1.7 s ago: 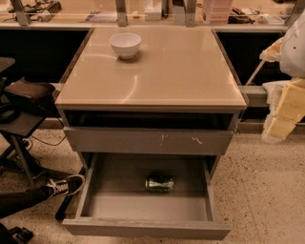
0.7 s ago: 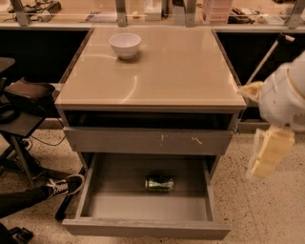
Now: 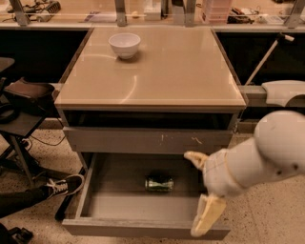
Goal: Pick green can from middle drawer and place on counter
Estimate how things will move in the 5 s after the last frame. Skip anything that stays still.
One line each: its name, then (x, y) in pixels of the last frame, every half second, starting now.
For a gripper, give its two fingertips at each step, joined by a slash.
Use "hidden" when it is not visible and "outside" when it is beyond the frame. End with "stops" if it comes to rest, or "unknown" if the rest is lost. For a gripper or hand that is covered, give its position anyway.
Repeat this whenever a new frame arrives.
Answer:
robot gripper: (194, 234)/(185, 154) (177, 239)/(170, 181) (159, 242)/(155, 208) (160, 242)/(157, 204) (161, 227)/(164, 183) (161, 209)/(171, 168) (155, 205)/(171, 168) (150, 204)/(170, 170) (147, 205)/(168, 170) (141, 205)/(161, 166) (136, 202)/(158, 166)

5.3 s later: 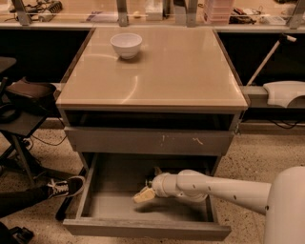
robot gripper: (134, 200)/(156, 168) (134, 196)/(158, 164) (133, 194)/(158, 163) (133, 195)/(158, 163) (133, 193)/(158, 162) (129, 189)/(156, 157) (124, 185)/(155, 153) (135, 185)/(166, 158) (140, 187)/(171, 161) (154, 197)/(186, 174) (157, 200)/(190, 177)

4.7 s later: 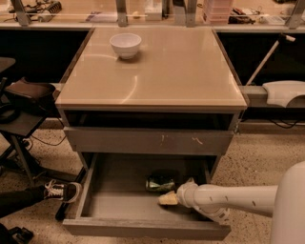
green can: (160, 184) (160, 184) (160, 184) (160, 184) (160, 185) (159, 182) (160, 181) (167, 180) (185, 179) (207, 181) (221, 162)
robot gripper: (159, 200)/(192, 179) (156, 199)/(189, 177) (154, 199)/(187, 174) (151, 198)/(184, 173) (147, 197)/(178, 173) (151, 191)/(175, 174) (154, 189)/(175, 176) (162, 190)/(182, 179) (179, 190)/(200, 181) (198, 191)/(225, 184) (211, 174)/(239, 167)

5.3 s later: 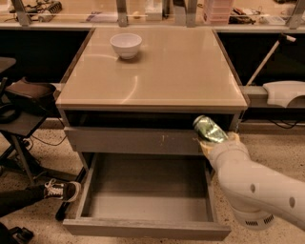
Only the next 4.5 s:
green can: (211, 131) (209, 120) (211, 117) (211, 115) (206, 105) (181, 55) (147, 20) (144, 45) (149, 57) (148, 57)
robot gripper: (199, 141)/(231, 134) (199, 134)/(230, 122) (200, 131)/(232, 120) (200, 129)/(232, 118) (196, 119)/(229, 107) (172, 71)/(202, 58) (143, 38)/(169, 24) (140, 59)/(160, 43) (144, 69)/(163, 52) (144, 69)/(162, 52)

